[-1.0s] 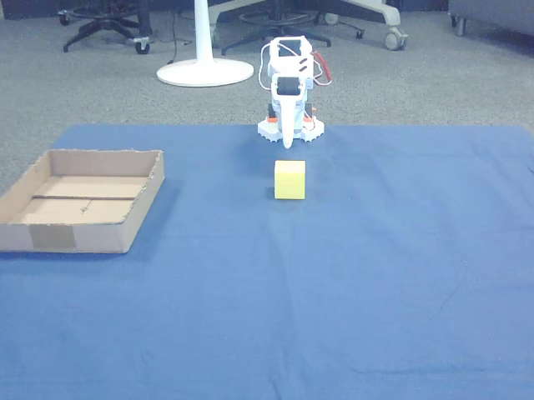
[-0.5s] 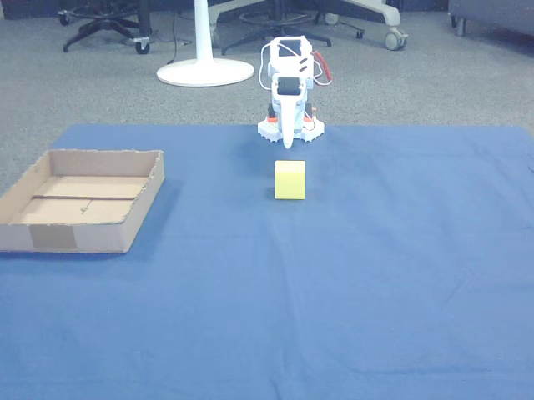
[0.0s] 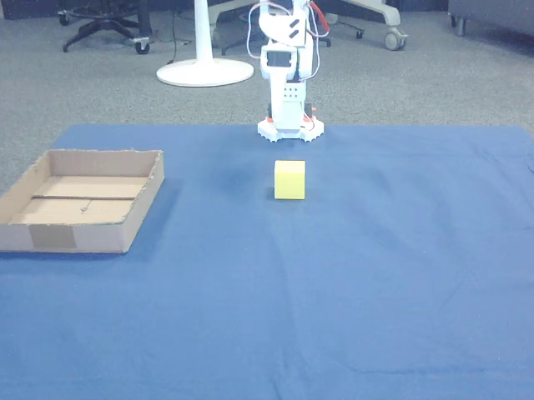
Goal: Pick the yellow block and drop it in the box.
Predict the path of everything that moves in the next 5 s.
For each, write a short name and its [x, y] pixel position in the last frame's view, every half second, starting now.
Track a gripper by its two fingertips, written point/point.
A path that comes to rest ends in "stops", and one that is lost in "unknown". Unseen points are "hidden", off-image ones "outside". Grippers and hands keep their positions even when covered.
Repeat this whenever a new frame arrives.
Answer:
yellow block: [290, 180] [290, 180] [239, 101] [188, 23] [88, 121] [61, 188] [52, 198] stops
white robot gripper: [278, 114]/[279, 112] [279, 177]/[280, 168] [229, 96]/[240, 99] [180, 16]/[199, 30] [77, 117]/[98, 126] [73, 147]/[98, 156] [254, 32]/[259, 32] [271, 90]/[274, 88] [289, 148]/[289, 145] stops

